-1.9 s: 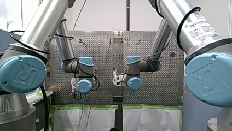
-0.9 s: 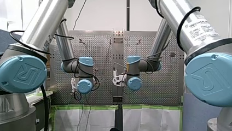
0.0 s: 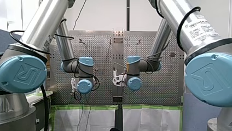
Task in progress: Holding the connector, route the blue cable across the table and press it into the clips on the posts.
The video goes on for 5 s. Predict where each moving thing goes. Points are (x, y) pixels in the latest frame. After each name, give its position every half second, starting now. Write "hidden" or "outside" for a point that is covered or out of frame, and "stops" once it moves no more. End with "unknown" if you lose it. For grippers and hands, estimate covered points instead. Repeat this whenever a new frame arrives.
blue cable: (89, 106) (89, 106) (89, 106) (89, 106) (89, 106) (89, 106) (89, 106) (89, 106) (89, 106) (90, 105) (89, 101)
robot's left gripper: (94, 79) (94, 79) (94, 79) (94, 79) (94, 79) (94, 79) (93, 80) (93, 80) (93, 80) (94, 80) (93, 74)
robot's right gripper: (124, 78) (124, 78) (124, 78) (124, 78) (124, 78) (124, 78) (124, 78) (124, 78) (125, 86) (127, 90) (125, 80)

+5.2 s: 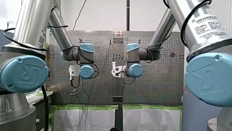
blue cable: (88, 99) (84, 92) (80, 85) (78, 84) (78, 83) (78, 82) (77, 82) (76, 82) (75, 83) (73, 84) (73, 84)
robot's left gripper: (91, 69) (87, 55) (80, 47) (81, 50) (79, 48) (78, 42) (76, 40) (76, 40) (75, 40) stops
robot's right gripper: (122, 74) (118, 56) (113, 53) (108, 48) (104, 46) (103, 42) (101, 42) (100, 39) (98, 43) (96, 42) (96, 44)

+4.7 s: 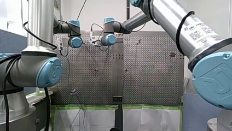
blue cable: (73, 84) (73, 85) (74, 85) (74, 84) (76, 84) (76, 84) (78, 82) stops
robot's left gripper: (73, 40) (74, 41) (75, 42) (74, 42) (74, 46) (74, 47) (76, 43) (81, 35) (86, 38) (88, 40) (89, 43)
robot's right gripper: (95, 44) (97, 43) (100, 43) (101, 44) (102, 42) stops

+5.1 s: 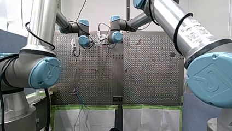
blue cable: (77, 83) (77, 83) (79, 83) (83, 85) (87, 86) (89, 87) (88, 88) (88, 89) (89, 88) stops
robot's left gripper: (89, 43) (88, 44) (85, 43) (85, 46) (87, 59) (87, 68) (90, 71) (91, 70) (90, 70) (90, 67) (88, 67)
robot's right gripper: (103, 43) (104, 43) (102, 47) (103, 52) (103, 60) (105, 66) (105, 71) (107, 70) (109, 69) (112, 69) (113, 69)

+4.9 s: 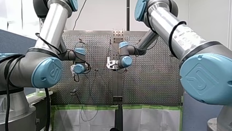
robot's left gripper: (89, 66) (88, 70) (90, 71) (94, 71) (101, 69) (104, 69) (104, 70) (103, 69) (102, 69) (102, 68) (100, 63)
robot's right gripper: (113, 69) (113, 69) (112, 69) (112, 69) (113, 69) (113, 69) (113, 69) (113, 69) (113, 69) (113, 68) (115, 60)

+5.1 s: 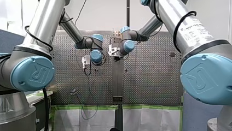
blue cable: (90, 83) (92, 77) (92, 72) (93, 72) (93, 72) (92, 71) (92, 71) (92, 71) (92, 71) (91, 71) (90, 71)
robot's left gripper: (100, 61) (99, 51) (100, 37) (104, 41) (104, 42) (105, 40) (106, 43) (106, 45) (104, 49) (105, 47) (105, 39)
robot's right gripper: (115, 59) (116, 52) (119, 39) (120, 42) (121, 41) (122, 41) (124, 43) (124, 41) (128, 39) stops

